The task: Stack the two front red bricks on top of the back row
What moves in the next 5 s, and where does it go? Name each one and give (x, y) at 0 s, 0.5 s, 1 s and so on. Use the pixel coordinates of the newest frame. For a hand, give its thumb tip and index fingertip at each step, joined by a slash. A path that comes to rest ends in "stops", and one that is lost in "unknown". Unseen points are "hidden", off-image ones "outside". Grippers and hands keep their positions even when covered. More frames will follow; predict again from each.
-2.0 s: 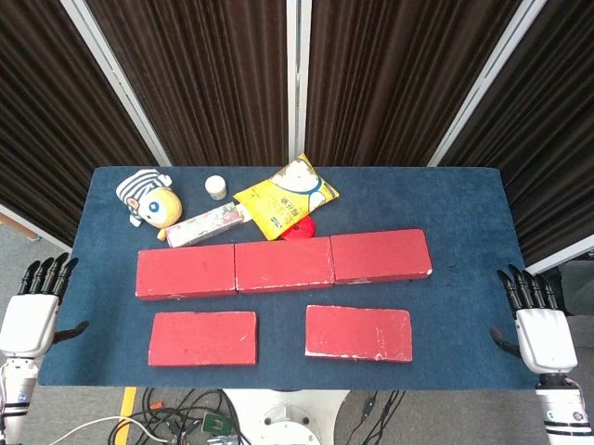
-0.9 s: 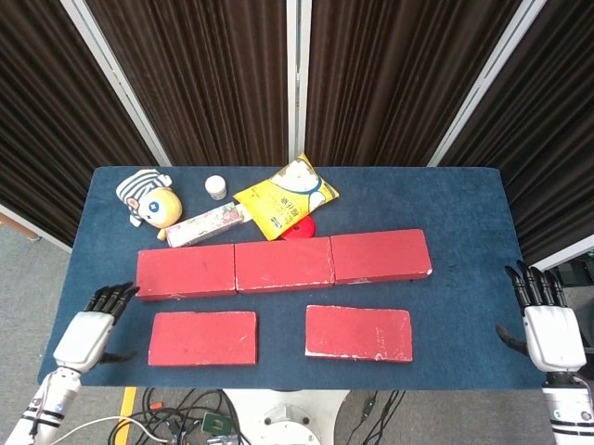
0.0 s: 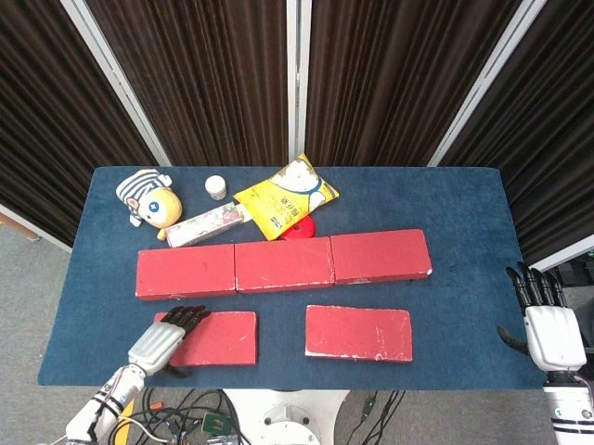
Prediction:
red brick: (202, 338) (202, 338) (202, 337) (204, 340) (195, 309) (200, 268) (221, 264) (227, 259) (231, 260) stops
left robot hand: (191, 374)/(210, 312) (195, 370)/(212, 310) (196, 367)/(213, 308) (196, 370)/(215, 309) (187, 340)/(200, 276) (194, 298)/(207, 236) (214, 290)/(230, 232) (223, 285)/(236, 227) (227, 286)/(239, 229) stops
right robot hand: (498, 327)/(508, 268) (501, 327)/(510, 269) (502, 326)/(513, 269) (504, 324)/(516, 267) (509, 323)/(523, 265) (506, 324)/(517, 265) stops

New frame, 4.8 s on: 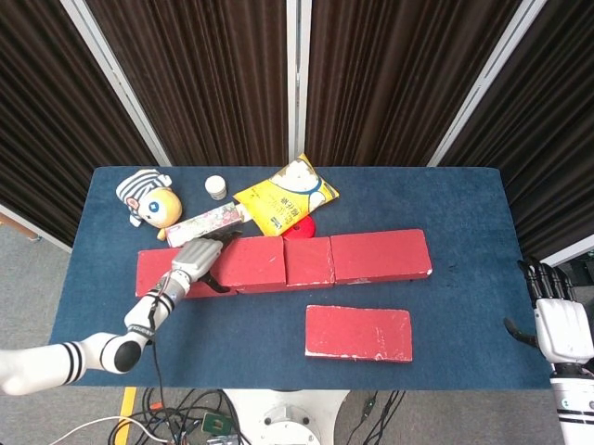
left robot hand: (229, 289)/(241, 233) (229, 288)/(242, 233) (229, 290)/(243, 235) (229, 292)/(244, 236) (230, 290)/(246, 234) (231, 291)/(248, 233) (218, 286)/(231, 225) (132, 302)/(132, 237) (98, 320)/(90, 255) (89, 325)/(80, 260) (88, 326)/(79, 261)
right robot hand: (505, 319)/(519, 261) (503, 320)/(516, 261) (503, 320)/(516, 262) (503, 321)/(516, 262) (504, 321)/(517, 262) (504, 320)/(518, 262) (502, 321)/(514, 262) (445, 342)/(441, 279) (400, 366)/(376, 303) (380, 366)/(355, 305) (372, 364)/(348, 304)

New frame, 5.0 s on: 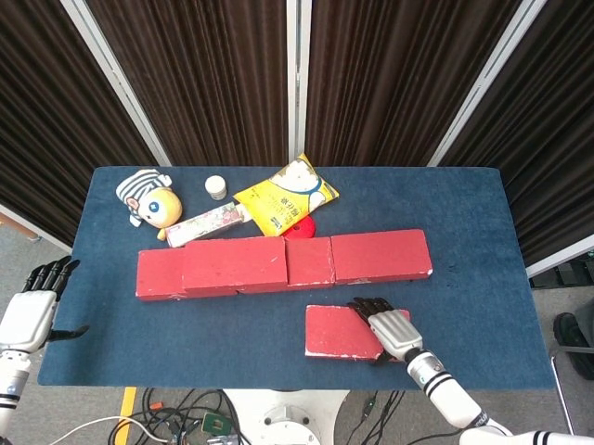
red brick with white scuffs: (358, 334) (359, 333) (363, 327) (372, 299) (371, 261) (357, 251) (345, 254) (339, 255) stops
right robot hand: (372, 364)/(348, 304) (371, 363)/(348, 302) (374, 357)/(351, 295) (384, 328)/(358, 267) (383, 287)/(355, 230) (369, 275)/(340, 222) (359, 276)/(329, 224) (354, 276)/(324, 226) stops

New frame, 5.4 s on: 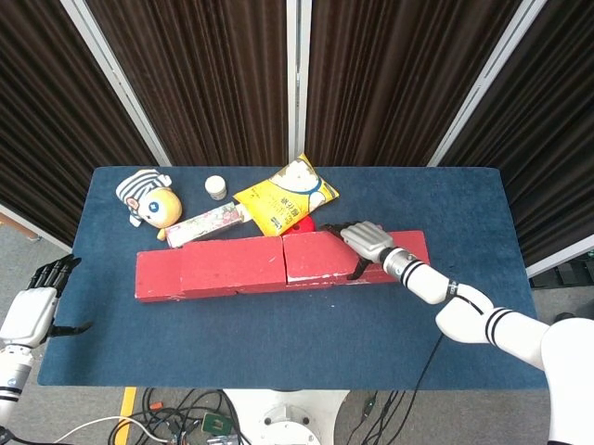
left robot hand: (92, 324)/(81, 259) (91, 324)/(80, 260) (90, 324)/(80, 261) (91, 324)/(80, 261) (93, 324)/(81, 261) (97, 324)/(86, 260) (100, 324)/(91, 260) (102, 324)/(93, 260) (102, 324)/(93, 260) (103, 324)/(94, 260) (113, 323)/(106, 259)
right robot hand: (348, 278)/(320, 227) (347, 278)/(319, 227) (346, 278)/(318, 227) (350, 279)/(322, 228) (350, 278)/(322, 224) (372, 270)/(349, 213) (381, 273)/(366, 213) (380, 273)/(369, 214) (374, 273)/(361, 214) (373, 273)/(360, 213) (381, 272)/(367, 211)

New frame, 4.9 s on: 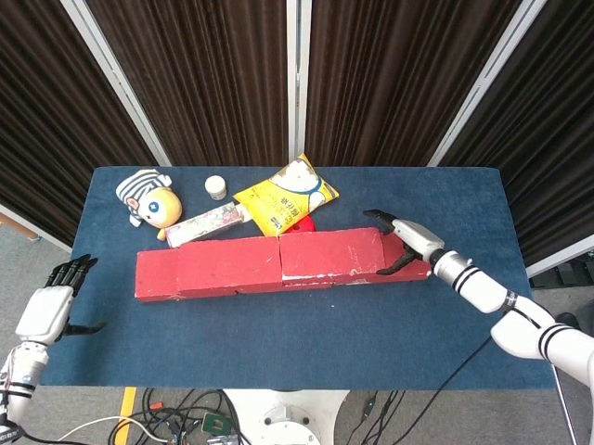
left robot hand: (105, 324)/(97, 260) (144, 321)/(144, 257) (188, 315)/(195, 252) (198, 299)/(200, 238) (200, 300)/(204, 238) (210, 295)/(213, 236) (213, 293)/(217, 235) (212, 292)/(216, 235) (208, 293)/(211, 235) (205, 292)/(208, 235) (201, 293)/(204, 235)
right robot hand: (378, 273)/(364, 212) (394, 271)/(380, 206) (414, 275)/(403, 206) (417, 275)/(408, 207) (418, 275)/(409, 208) stops

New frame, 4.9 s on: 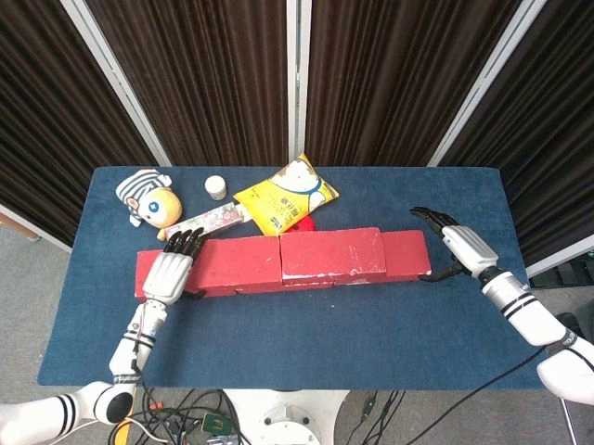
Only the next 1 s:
left robot hand: (205, 292)/(208, 235) (186, 297)/(187, 237) (118, 312)/(109, 250)
right robot hand: (420, 277)/(410, 210) (425, 278)/(415, 211) (451, 304)/(443, 240)

